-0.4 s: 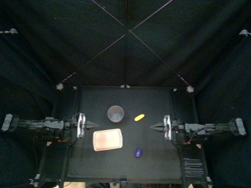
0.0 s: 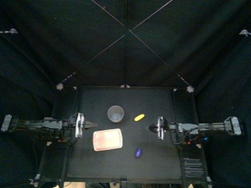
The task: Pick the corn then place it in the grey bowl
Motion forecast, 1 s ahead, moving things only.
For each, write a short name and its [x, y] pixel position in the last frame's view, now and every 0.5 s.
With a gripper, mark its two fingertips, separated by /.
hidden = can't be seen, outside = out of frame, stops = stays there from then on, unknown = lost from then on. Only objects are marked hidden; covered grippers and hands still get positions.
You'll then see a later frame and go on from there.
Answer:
right gripper: [145, 128]/[145, 128] [143, 122]/[142, 127] [142, 114]/[141, 125]

